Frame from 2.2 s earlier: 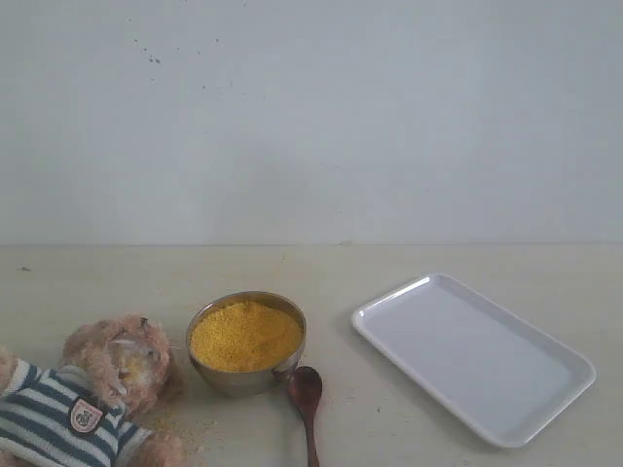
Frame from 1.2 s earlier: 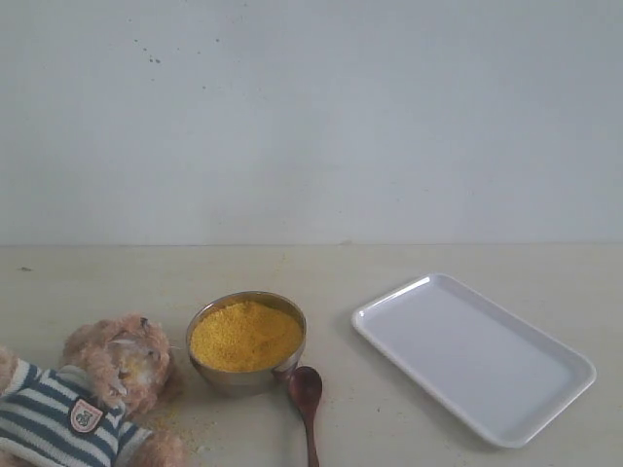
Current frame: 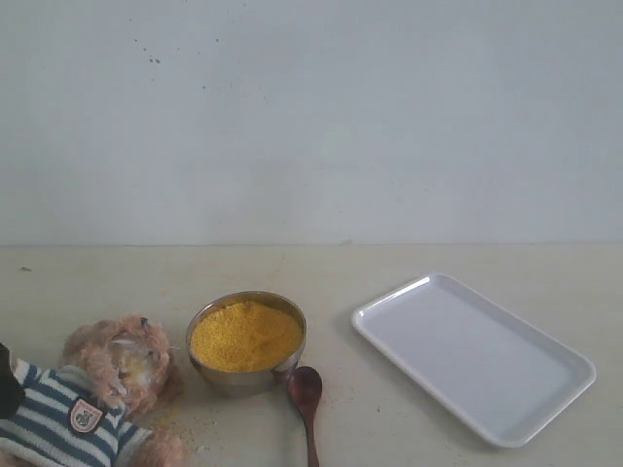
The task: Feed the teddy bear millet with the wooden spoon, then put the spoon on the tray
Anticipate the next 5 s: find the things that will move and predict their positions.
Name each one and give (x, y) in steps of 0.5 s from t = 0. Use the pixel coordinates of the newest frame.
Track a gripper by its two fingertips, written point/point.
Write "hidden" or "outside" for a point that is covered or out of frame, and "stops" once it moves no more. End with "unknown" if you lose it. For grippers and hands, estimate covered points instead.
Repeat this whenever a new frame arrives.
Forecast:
teddy bear in striped sweater: (73, 409) (73, 409) (76, 408) (78, 408) (88, 386) (86, 349) (76, 324) (81, 317) (81, 317) (78, 318) (75, 319)
robot's left gripper: outside/(12, 408) outside/(62, 401) (3, 447)/(100, 443) (54, 455)/(96, 451) (68, 445)/(110, 431) (84, 374)/(121, 362) (59, 324)/(99, 320) (62, 323)/(101, 320) (62, 323)/(101, 320) (54, 324)/(94, 321) (52, 324)/(92, 321)

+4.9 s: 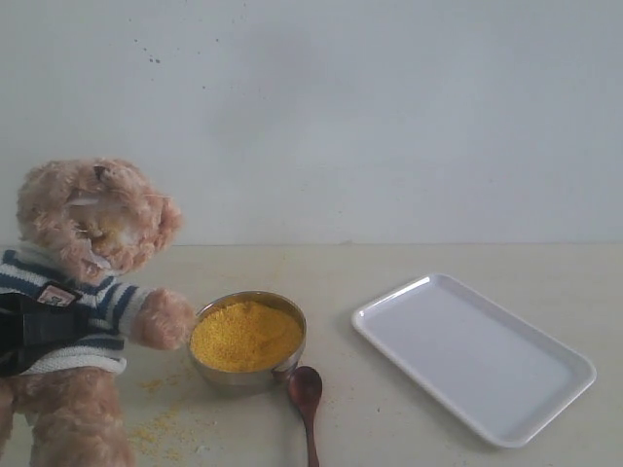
teddy bear in striped sweater: (75, 319) (75, 319) (76, 317) (76, 317) (76, 317) (76, 317) (76, 317) (73, 318) (62, 319) stops
dark wooden spoon: (309, 423) (309, 423) (309, 423) (309, 423) (309, 423) (309, 423) (303, 423) (310, 417) (384, 379) (412, 322) (411, 286)
metal bowl of millet: (246, 342) (246, 342) (246, 342) (246, 342) (246, 342) (246, 342) (243, 342) (228, 341) stops
robot's left gripper: (52, 324)/(93, 321) (51, 324)/(92, 321) (51, 321)/(92, 324) (51, 321)/(92, 324) (51, 321)/(92, 324) (51, 321)/(92, 324) (51, 321)/(92, 324) (39, 322)/(81, 325) (30, 323)/(73, 326) stops
robot's right gripper: outside outside (394, 452)/(404, 444) outside/(358, 445) outside/(322, 447) outside outside outside (450, 450)/(464, 442) (486, 364)/(499, 364) (449, 334)/(460, 337)

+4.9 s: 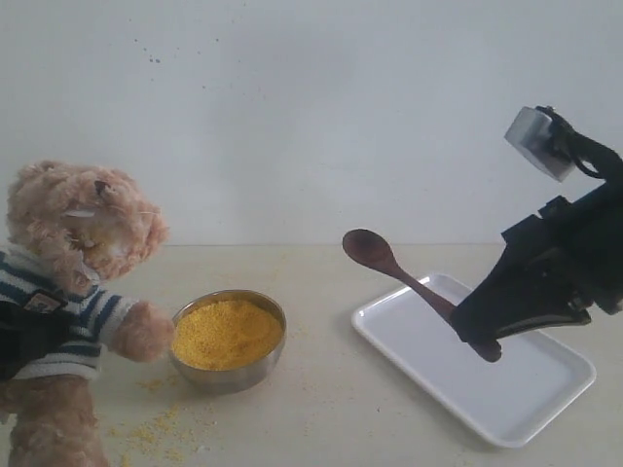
teddy bear in striped sweater: (60, 319) (60, 319) (41, 283) (84, 313) (80, 307) (68, 299) (57, 294) stops
dark wooden spoon: (415, 287) (397, 282) (314, 301) (289, 306) (283, 295) (258, 291) (237, 299) (239, 319) (243, 343) (237, 354) (260, 331)
robot's left gripper: (29, 323)/(72, 326) (29, 323)/(72, 326) (7, 270)/(52, 277) (87, 314)/(122, 310) (89, 318)/(124, 314) (49, 292)/(82, 279) (45, 306)/(79, 290) stops
robot's right gripper: (454, 332)/(465, 334) (431, 315)/(441, 320) (344, 330)/(356, 328) (321, 339)/(332, 332) (297, 320)/(309, 314) (274, 314)/(286, 307) (283, 310)/(288, 306) (262, 333)/(267, 329) (267, 363)/(272, 359) (258, 371)/(263, 367) (280, 350)/(286, 347)

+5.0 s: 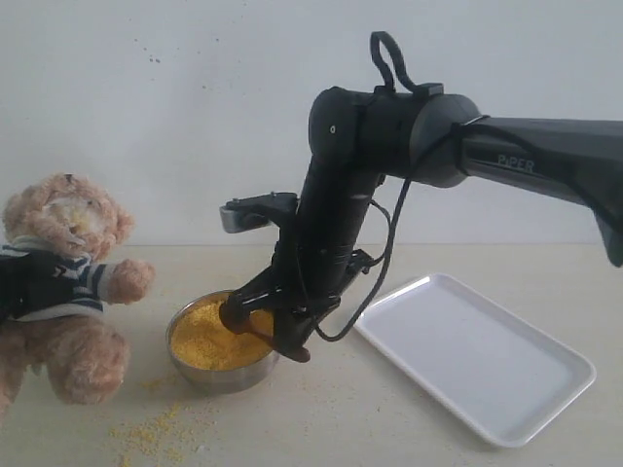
teddy bear in striped sweater: (54, 296) (56, 295) (58, 295) (58, 295) (58, 295) (59, 296) (60, 298) (60, 300) (61, 302) (61, 305) (65, 329)
dark wooden spoon: (260, 331) (249, 331) (238, 331) (227, 337) (219, 339) (220, 332) (221, 331) (222, 329) (224, 322) (230, 304) (237, 305)
robot's right gripper: (280, 350)/(286, 347) (251, 368)/(258, 366) (245, 348)/(251, 348) (256, 356)/(262, 356) (232, 365)/(238, 365) (245, 337)/(250, 339) (241, 352)/(247, 353) (232, 347)/(238, 349) (238, 337)/(244, 339) (245, 321)/(251, 323) (265, 328)/(269, 331)

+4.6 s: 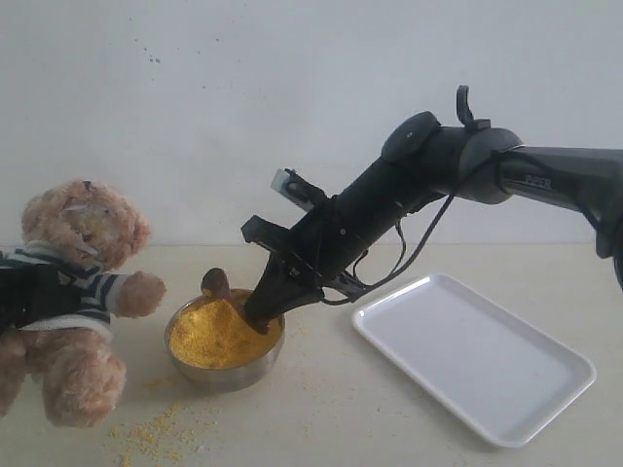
teddy bear in striped sweater: (61, 306) (66, 335) (66, 351) (60, 346) (55, 342) (53, 341) (55, 341) (55, 343) (58, 357) (65, 376) (73, 384)
dark wooden spoon: (232, 300) (238, 306) (238, 315) (230, 326) (222, 337) (215, 343) (215, 340) (236, 317) (240, 304) (217, 294) (161, 276)
robot's left gripper: (50, 312)/(83, 300) (43, 338)/(78, 327) (46, 368)/(77, 350) (36, 383)/(67, 362) (38, 362)/(68, 341) (40, 362)/(70, 341) (40, 362)/(70, 341) (41, 363)/(70, 342) (38, 388)/(69, 371) (46, 406)/(76, 384) (51, 431)/(80, 405)
robot's right gripper: (246, 316)/(251, 318) (267, 344)/(272, 347) (256, 306)/(260, 310) (271, 331)/(276, 332) (243, 364)/(248, 365) (221, 371)/(226, 374) (233, 353)/(238, 356) (253, 324)/(257, 328) (255, 321)/(259, 325) (245, 296)/(249, 300) (186, 288)/(191, 293)

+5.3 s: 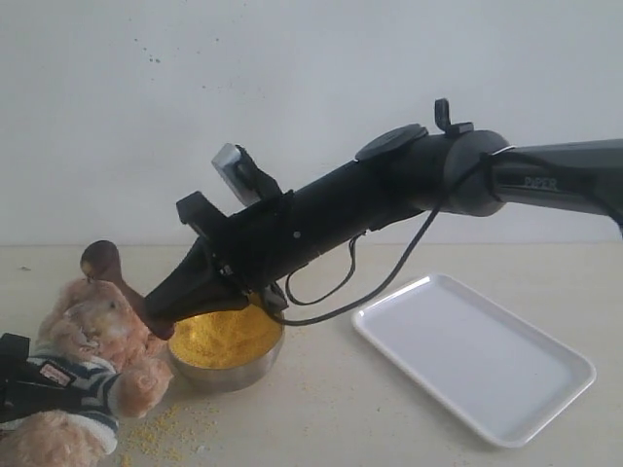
teddy bear in striped sweater: (74, 385) (74, 385) (74, 385) (74, 385) (78, 375) (78, 361) (76, 332) (73, 303) (65, 306) (60, 310) (60, 310)
dark wooden spoon: (125, 287) (137, 354) (128, 350) (135, 344) (120, 259) (311, 244) (285, 237) (259, 230) (254, 280) (248, 336) (224, 362)
robot's left gripper: (52, 434)/(81, 408) (54, 433)/(83, 406) (54, 433)/(83, 406) (54, 432)/(83, 405) (64, 421)/(90, 391) (73, 407)/(96, 377) (97, 374)/(112, 346) (97, 320)/(107, 289) (66, 338)/(87, 311) (61, 337)/(82, 311) (61, 337)/(82, 311)
robot's right gripper: (147, 310)/(152, 314) (168, 380)/(174, 381) (171, 381)/(175, 379) (178, 367)/(183, 363) (161, 295)/(167, 290) (350, 268)/(356, 265) (402, 341)/(406, 336) (333, 303)/(339, 300) (268, 315)/(274, 313) (263, 368)/(269, 366) (230, 382)/(237, 382)

